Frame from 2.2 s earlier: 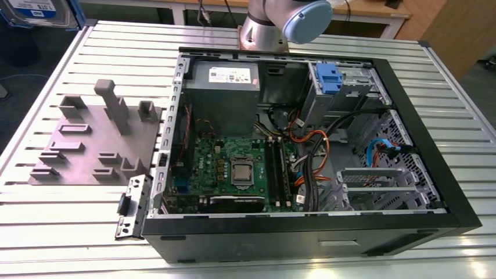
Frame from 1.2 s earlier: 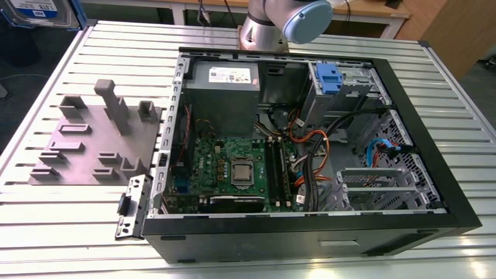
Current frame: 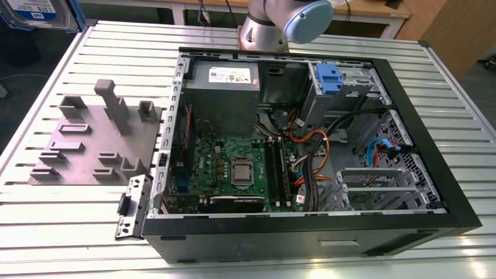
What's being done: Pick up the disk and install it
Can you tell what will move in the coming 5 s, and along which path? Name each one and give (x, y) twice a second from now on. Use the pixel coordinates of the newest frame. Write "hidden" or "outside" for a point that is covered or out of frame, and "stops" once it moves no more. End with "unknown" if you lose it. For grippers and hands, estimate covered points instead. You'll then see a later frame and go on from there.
hard disk in blue caddy: (41, 13) (44, 14) (47, 14) (49, 14) (52, 15) (54, 15) (56, 15) (58, 15) stops

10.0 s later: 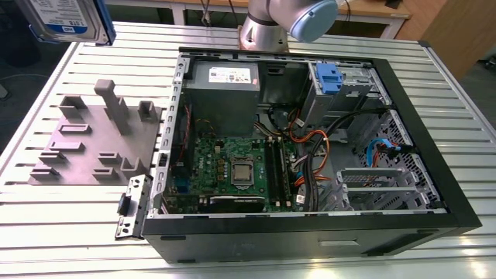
hard disk in blue caddy: (69, 19) (72, 20) (75, 20) (78, 20) (81, 20) (85, 20) (89, 21) (90, 22) (91, 24) stops

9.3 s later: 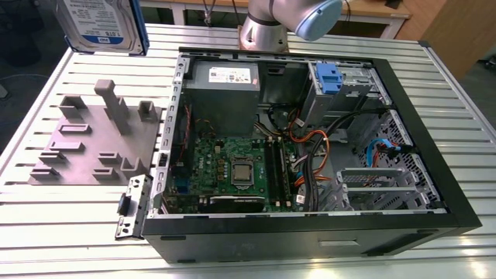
hard disk in blue caddy: (101, 26) (103, 26) (104, 26) (105, 26) (105, 26) (103, 28) (105, 28) (108, 29) (113, 29) (117, 29) (120, 29)

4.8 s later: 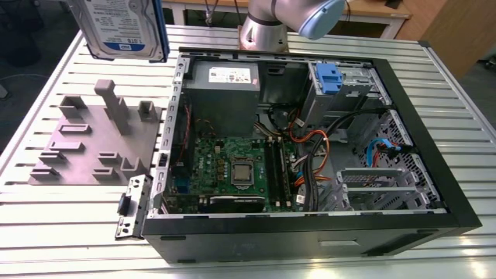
hard disk in blue caddy: (120, 29) (121, 29) (122, 29) (122, 29) (124, 29) (125, 29) (127, 29) (126, 32) (128, 33) (132, 33) (136, 33)

